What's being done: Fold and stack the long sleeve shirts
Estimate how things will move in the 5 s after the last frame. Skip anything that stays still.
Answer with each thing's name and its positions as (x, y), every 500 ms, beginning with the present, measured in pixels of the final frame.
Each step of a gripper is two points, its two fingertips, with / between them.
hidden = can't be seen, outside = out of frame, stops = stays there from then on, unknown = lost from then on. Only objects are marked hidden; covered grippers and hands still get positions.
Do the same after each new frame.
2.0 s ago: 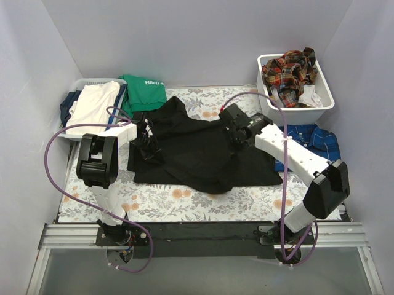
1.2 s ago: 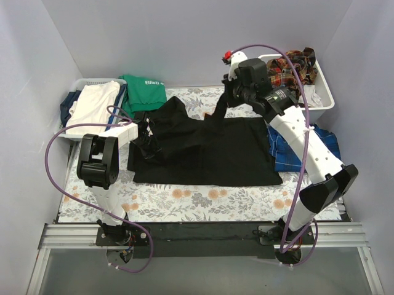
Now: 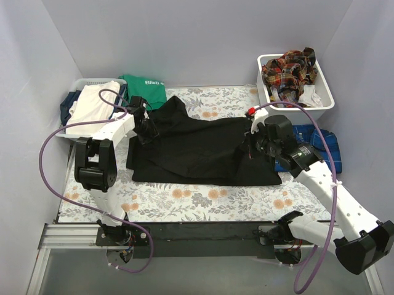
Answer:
robot's left gripper: (158, 147)/(162, 145) (166, 147)/(174, 144) (185, 146)/(194, 146) (187, 147)/(195, 147) (190, 153)/(195, 153) (191, 149)/(191, 149) (189, 144)/(189, 144) (186, 146)/(186, 146) (182, 146)/(189, 145) (170, 138)/(180, 137) (152, 161)/(161, 158)
robot's right gripper: (241, 146)/(241, 146) (238, 156)/(238, 156) (238, 159)/(238, 159) (238, 159)/(238, 159) (238, 159)/(238, 159) (241, 159)/(241, 159) (251, 154)/(251, 154) (257, 147)/(257, 147) (249, 147)/(267, 145) (235, 158)/(249, 157) (231, 172)/(244, 171)

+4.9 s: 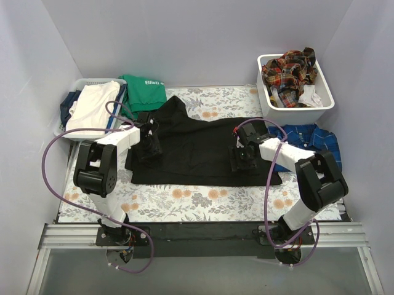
black long sleeve shirt: (199, 150) (198, 154) (198, 173) (199, 175) (199, 176) (199, 176) (199, 176) (194, 168) (190, 162) stops
robot's left gripper: (151, 163)/(159, 160) (148, 170)/(156, 166) (143, 188)/(151, 183) (139, 140)/(150, 134) (169, 127)/(180, 124) (178, 120)/(189, 117) (185, 128)/(185, 127) (159, 125)/(159, 125) (161, 119)/(161, 119) (162, 123)/(162, 123) (162, 127)/(162, 127)
robot's right gripper: (231, 173)/(244, 171) (234, 178)/(246, 177) (235, 202)/(247, 203) (230, 166)/(245, 166) (235, 147)/(250, 148) (239, 147)/(253, 149) (241, 146)/(255, 149) (246, 143)/(259, 146) (238, 121)/(251, 123) (227, 121)/(239, 121) (231, 121)/(232, 120)

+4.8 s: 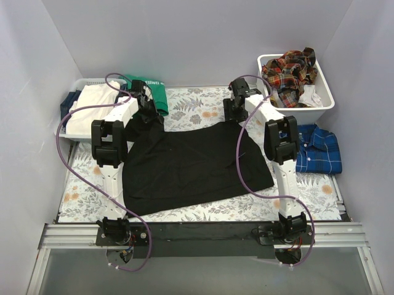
black long sleeve shirt: (190, 162) (190, 163) (190, 164) (190, 166) (190, 170) (190, 174) (190, 175) (191, 175) (193, 175) stops
robot's left gripper: (162, 123)/(162, 123) (162, 125)/(162, 125) (160, 112)/(160, 112) (160, 138)/(160, 138) (156, 146)/(156, 146) (157, 161)/(157, 161) (154, 165)/(158, 164) (146, 160)/(159, 155) (136, 137)/(149, 130) (141, 133)/(152, 127) (148, 132)/(148, 132)
robot's right gripper: (226, 122)/(238, 121) (233, 121)/(233, 121) (236, 112)/(236, 112) (241, 123)/(241, 123) (244, 134)/(244, 134) (246, 149)/(253, 148) (237, 146)/(245, 146) (235, 159)/(242, 159) (244, 169)/(251, 169) (243, 155)/(250, 155) (241, 149)/(248, 149)

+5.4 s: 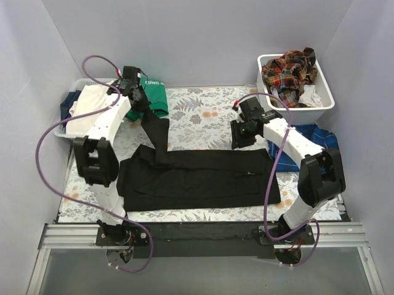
robot's left gripper: (147, 109)/(147, 109) (155, 110)/(156, 110) (170, 144)/(172, 145) (154, 139)/(161, 136) (153, 145)/(159, 143) (155, 154)/(156, 154) (152, 159)/(152, 159) (145, 162)/(145, 162) (136, 160)/(142, 157) (136, 160)/(142, 158) (134, 163)/(142, 159)
robot's right gripper: (231, 148)/(238, 147) (213, 144)/(219, 143) (209, 135)/(217, 135) (194, 142)/(208, 140) (191, 161)/(201, 158) (200, 162)/(200, 162) (193, 156)/(193, 156) (208, 147)/(208, 147) (196, 154)/(196, 154) (190, 164)/(190, 164) (188, 166)/(188, 166)

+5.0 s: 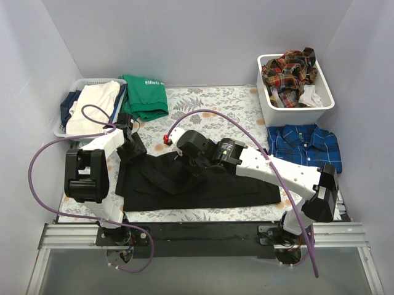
black long sleeve shirt: (196, 179) (193, 179) (189, 180) (188, 180) (188, 181) (188, 181) (188, 181) (189, 182) (190, 185) stops
robot's left gripper: (133, 163)/(143, 158) (134, 162)/(134, 162) (127, 164)/(128, 164) (125, 166)/(129, 164) (124, 166)/(130, 162) (124, 165)/(131, 161) (124, 166)/(128, 163) (122, 166)/(124, 164) (120, 163)/(123, 161) (118, 167)/(126, 160) (117, 169)/(128, 159)
robot's right gripper: (189, 166)/(189, 166) (189, 167)/(189, 167) (192, 183)/(195, 178) (203, 191)/(214, 176) (196, 186)/(207, 174) (192, 198)/(198, 188) (207, 201)/(207, 201) (225, 217)/(225, 217) (231, 211)/(243, 200) (231, 179)/(250, 174) (226, 171)/(243, 168)

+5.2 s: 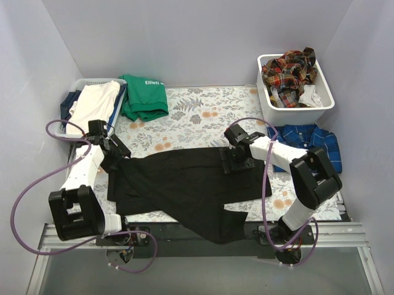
black long sleeve shirt: (191, 186) (190, 186) (189, 172) (187, 159) (187, 159) (187, 159) (187, 159) (186, 155) (185, 150) stops
robot's left gripper: (119, 168)/(130, 158) (140, 178)/(152, 170) (140, 173)/(152, 167) (142, 149)/(153, 142) (135, 138)/(149, 130) (128, 144)/(141, 136) stops
robot's right gripper: (226, 174)/(243, 171) (226, 175)/(242, 171) (224, 163)/(240, 160) (222, 148)/(237, 145) (213, 161)/(228, 152) (222, 212)/(232, 198) (220, 219)/(227, 207) (216, 204)/(216, 203) (204, 175)/(204, 175) (212, 165)/(212, 165) (211, 166)/(211, 166)

